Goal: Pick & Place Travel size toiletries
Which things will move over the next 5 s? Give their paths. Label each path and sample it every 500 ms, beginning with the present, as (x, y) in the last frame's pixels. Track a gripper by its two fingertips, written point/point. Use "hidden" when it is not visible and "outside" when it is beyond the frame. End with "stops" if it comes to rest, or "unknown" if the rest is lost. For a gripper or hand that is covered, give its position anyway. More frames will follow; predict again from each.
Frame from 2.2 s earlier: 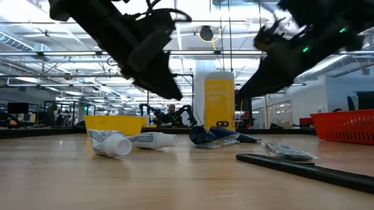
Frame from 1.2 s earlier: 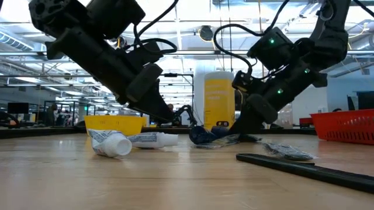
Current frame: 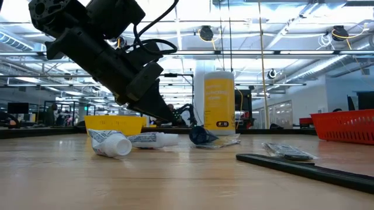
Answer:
robot's left gripper: (169, 118)/(174, 118) (169, 118)/(174, 118) (169, 118)/(174, 118) (169, 118)/(174, 118) (170, 118)/(175, 118) (211, 50)/(209, 39) (266, 123)/(269, 116) (279, 148)/(279, 148) (286, 132)/(286, 132) (290, 159)/(291, 159) (285, 162)/(286, 162)
robot's right gripper: outside outside outside outside/(365, 25) (296, 74)/(280, 85) (286, 118)/(273, 127) (295, 122)/(283, 136) (293, 122)/(284, 138) (274, 123)/(272, 136) (272, 120)/(270, 133) (272, 125)/(269, 138)

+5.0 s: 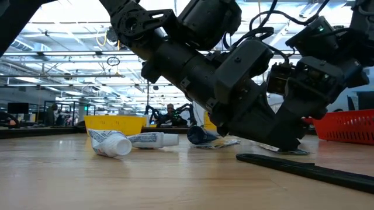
dark blue tube: (200, 135) (200, 135) (200, 135) (200, 135) (200, 135) (200, 135) (195, 135) (191, 135) (182, 134) stops
plastic-wrapped black comb: (283, 149) (284, 150) (284, 151) (274, 148) (268, 145) (271, 145) (269, 144) (270, 144) (277, 146) (276, 146) (255, 147)
thin item in clear wrapper: (216, 143) (216, 143) (216, 143) (216, 143) (215, 143) (214, 143) (212, 142) (209, 142) (202, 141) stops
robot's left gripper: (285, 162)/(286, 162) (285, 164)/(285, 164) (292, 136)/(293, 135) (284, 155)/(284, 155) (269, 156)/(269, 156) (234, 151)/(235, 151) (269, 131)/(269, 131) (255, 155)/(256, 155) (214, 123)/(215, 123) (295, 133)/(295, 133) (254, 159)/(254, 159)
robot's right gripper: (272, 125)/(269, 138) (277, 122)/(268, 140) (264, 123)/(262, 138) (263, 123)/(261, 137) (270, 125)/(265, 139) (290, 116)/(276, 135) (248, 103)/(247, 113) (263, 127)/(261, 136) (259, 113)/(259, 128) (258, 108)/(256, 122) (268, 117)/(265, 130)

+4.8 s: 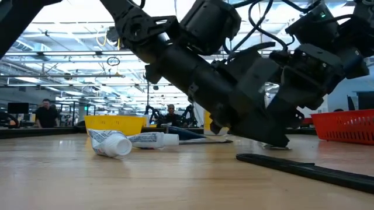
plastic-wrapped black comb: (275, 146) (226, 148) (228, 147) (252, 148) (252, 148) (251, 148) (225, 143) (225, 143) (206, 143) stops
robot's left gripper: (280, 155)/(280, 155) (245, 113)/(245, 112) (223, 140)/(223, 140) (243, 131)/(243, 131) (249, 144)/(249, 144) (244, 149)/(245, 149) (240, 133)/(240, 134) (184, 149)/(184, 149) (203, 156)/(203, 156) (184, 112)/(184, 112) (164, 147)/(164, 147)
robot's right gripper: (266, 114)/(263, 127) (266, 117)/(263, 128) (255, 110)/(254, 121) (262, 120)/(262, 130) (256, 130)/(258, 140) (265, 134)/(265, 148) (277, 131)/(274, 149) (271, 127)/(269, 146) (275, 129)/(272, 147) (269, 127)/(267, 145) (271, 128)/(269, 146)

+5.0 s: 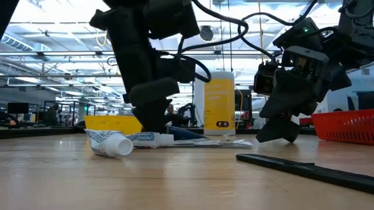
plastic-wrapped black comb: (207, 143) (240, 144) (246, 144) (258, 144) (260, 144) (260, 144) (270, 145) (284, 145) (284, 145) (282, 142) (278, 135)
robot's left gripper: (164, 147)/(164, 147) (201, 139)/(202, 139) (200, 136)/(201, 136) (200, 157)/(200, 157) (203, 156)/(203, 156) (220, 119)/(220, 118) (250, 149)/(250, 149) (249, 160)/(249, 160) (252, 157)/(252, 157) (253, 165)/(253, 165) (256, 159)/(256, 159)
robot's right gripper: (271, 128)/(269, 146) (279, 128)/(276, 148) (293, 126)/(287, 143) (297, 136)/(294, 150) (313, 153)/(301, 156) (313, 155)/(300, 154) (313, 148)/(305, 155) (307, 136)/(298, 148) (285, 135)/(285, 146) (279, 140)/(281, 152) (276, 140)/(275, 147)

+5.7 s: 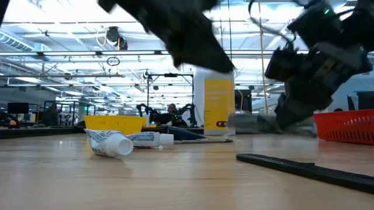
plastic-wrapped black comb: (272, 125) (252, 104) (237, 90) (141, 68) (6, 38) hidden hidden hidden hidden hidden hidden
robot's left gripper: (236, 70)/(236, 69) (225, 86)/(234, 83) (228, 84)/(233, 81) (152, 66)/(152, 66) outside outside outside outside outside (138, 74)/(140, 74) (170, 105)/(180, 100)
robot's right gripper: (272, 125)/(272, 125) (244, 90)/(244, 90) (244, 89)/(243, 90) (247, 70)/(238, 77) (252, 64)/(239, 74) (258, 57)/(242, 68) (258, 56)/(242, 67) (265, 56)/(247, 68) (265, 58)/(248, 69) (265, 62)/(248, 70) (270, 59)/(253, 69)

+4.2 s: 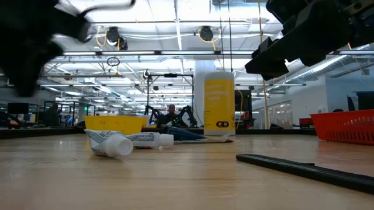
dark blue tube: (182, 134) (182, 134) (182, 134) (187, 131) (214, 115) (243, 102) (247, 100) (246, 103) hidden hidden hidden
robot's left gripper: (22, 98)/(13, 98) (164, 76)/(167, 74) (173, 121)/(184, 118) (172, 141)/(181, 140) (203, 110)/(207, 109) (227, 105)/(232, 105) (227, 104)/(233, 103) (227, 91)/(234, 87) (194, 83)/(203, 79) (193, 90)/(201, 88) (194, 89)/(203, 87)
robot's right gripper: (266, 59)/(249, 71) (268, 58)/(251, 67) (291, 58)/(268, 69) (302, 56)/(276, 66) (264, 63)/(248, 69) (243, 86)/(233, 87) (238, 100)/(232, 98) (245, 108)/(242, 108) (368, 76)/(355, 78) outside outside

